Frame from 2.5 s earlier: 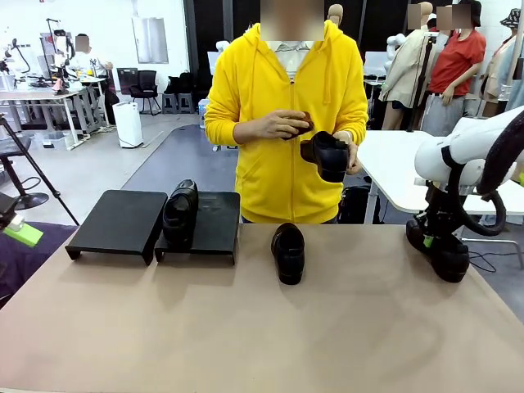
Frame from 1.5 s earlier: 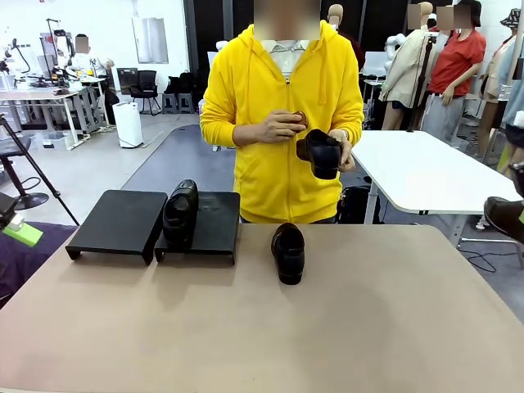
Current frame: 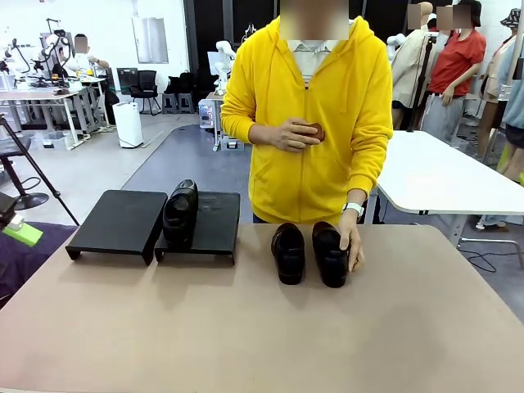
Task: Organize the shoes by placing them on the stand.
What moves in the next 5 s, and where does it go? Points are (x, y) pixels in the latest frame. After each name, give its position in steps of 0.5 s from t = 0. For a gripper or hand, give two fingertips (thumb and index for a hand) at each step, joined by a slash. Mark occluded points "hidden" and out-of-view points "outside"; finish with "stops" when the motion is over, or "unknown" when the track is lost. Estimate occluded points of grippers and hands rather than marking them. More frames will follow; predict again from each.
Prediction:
black leather shoe with strap: hidden hidden (448, 254) (299, 292) (261, 327) (259, 334) (256, 338) stops
small brown shoe brush: (310, 133) (308, 140) (305, 147) hidden hidden hidden hidden hidden hidden hidden hidden
hand on the left: (307, 122)/(318, 130) (306, 129)/(315, 137) (305, 136)/(313, 144) (269, 204)/(269, 216) (236, 217)/(232, 228) (234, 217)/(230, 229) (233, 218)/(229, 229) (235, 217)/(231, 229) (238, 217)/(234, 229) stops
hand on the right: (343, 248)/(350, 270) (333, 229)/(339, 243) (323, 210)/(327, 215) (345, 223)/(350, 232) outside outside outside outside (338, 222)/(341, 232) (340, 223)/(343, 233) (342, 224)/(346, 234)
robot's right gripper: outside outside (433, 227)/(430, 226) (269, 277)/(267, 276) (246, 310)/(244, 309) (243, 327)/(241, 327) (244, 328)/(238, 327) (263, 287)/(238, 275) (449, 255)/(402, 220) outside/(502, 254) outside/(500, 254)

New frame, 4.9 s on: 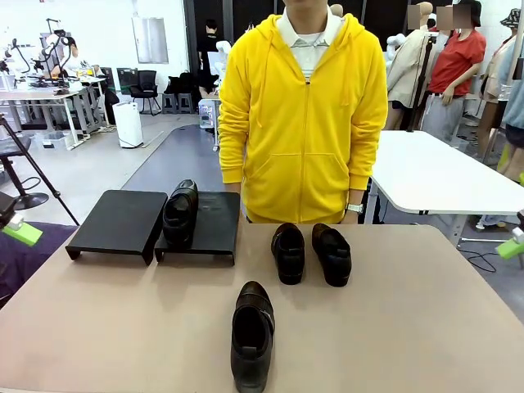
black leather shoe with strap: (252, 337) (252, 337) (252, 337) (252, 337) (252, 337) (252, 337) (252, 337) (252, 337) (251, 316) (213, 269) (197, 255)
hand on the left: (241, 218)/(236, 229) (244, 219)/(240, 231) (247, 221)/(243, 232) (252, 221)/(248, 233) (257, 221)/(252, 233) stops
hand on the right: (341, 223)/(345, 234) (345, 224)/(349, 235) (349, 224)/(353, 235) stops
robot's left gripper: (35, 241)/(2, 269) (35, 241)/(2, 269) (101, 252)/(61, 274) (242, 316)/(193, 325) (248, 308)/(204, 316) (246, 327)/(204, 336) (246, 331)/(215, 337) (237, 334)/(228, 336) (237, 321)/(235, 321) (198, 249)/(196, 250) (182, 250)/(180, 250)

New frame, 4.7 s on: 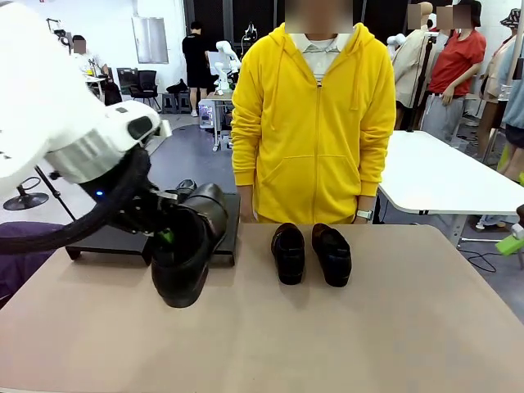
black leather shoe with strap: (188, 246) (203, 261) (216, 220) (224, 196) (221, 201) (215, 209) (213, 215) stops
hand on the right: (352, 226)/(355, 237) (352, 226)/(355, 237) (351, 225)/(354, 236) (349, 225)/(353, 236) (347, 224)/(350, 235) (346, 224)/(349, 235) (346, 224)/(349, 235) (345, 224)/(348, 235) (343, 224)/(346, 234) (340, 223)/(344, 233) (337, 222)/(342, 233)
robot's left gripper: (171, 240)/(169, 240) (184, 253)/(182, 254) (194, 201)/(193, 201) (214, 200)/(213, 201) (208, 202)/(207, 202) (202, 210)/(201, 210) (206, 210)/(196, 211) (217, 207)/(191, 209) (228, 186)/(196, 188) (176, 188)/(143, 203) (65, 250)/(38, 275)

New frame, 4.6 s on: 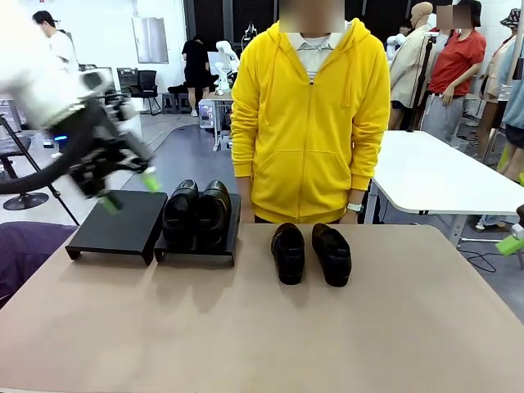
robot's left gripper: (147, 196)/(114, 213) (56, 250)/(30, 276) (72, 256)/(43, 278) stops
robot's right gripper: outside/(500, 252) outside/(500, 252) outside/(500, 252) outside/(500, 252) outside/(481, 249) (349, 269)/(304, 249) (334, 262)/(291, 248) (333, 256)/(294, 251) (314, 241)/(281, 238) (320, 250)/(288, 248) (314, 256)/(282, 253)

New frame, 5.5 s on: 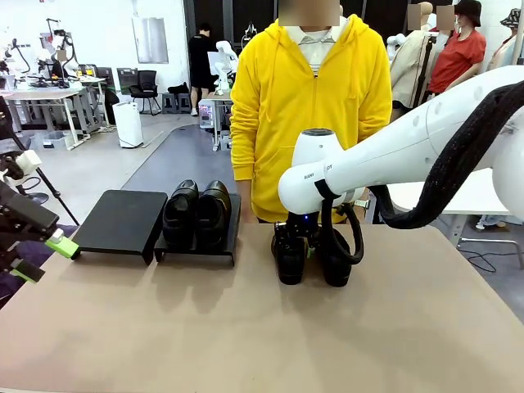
black leather shoe: (288, 253) (285, 252) (292, 232) (322, 260) (333, 287) (268, 283) (233, 307) (224, 326) (220, 331) (216, 334) (217, 335)
robot's right gripper: (306, 256)/(286, 255) (299, 255)/(296, 255) (306, 234)/(305, 233) (344, 264)/(342, 263) (356, 287)/(354, 286) (307, 273)/(305, 273) (241, 318)/(239, 317) (236, 336)/(233, 335) (230, 335)/(228, 334) (235, 336)/(221, 332) (247, 313)/(211, 301)

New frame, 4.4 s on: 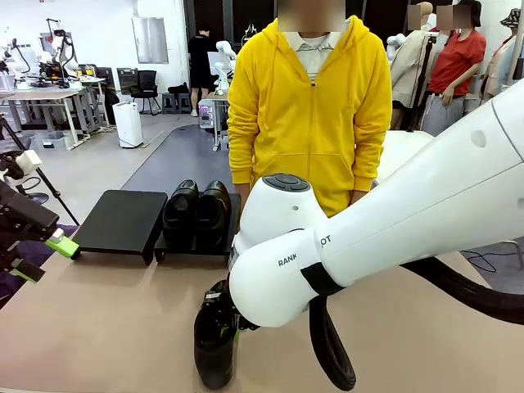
robot's left gripper: (72, 253)/(43, 275) (72, 253)/(43, 275) (72, 253)/(43, 275) (71, 253)/(42, 275) (71, 253)/(42, 275) (71, 253)/(42, 275) (74, 253)/(44, 275) (219, 284)/(172, 300) (250, 318)/(204, 325) (254, 329)/(210, 335) (255, 336)/(212, 340)
robot's right gripper: (233, 337)/(223, 335) (244, 320)/(212, 310) (321, 279)/(278, 264) (458, 275)/(421, 254) (465, 277)/(427, 257) stops

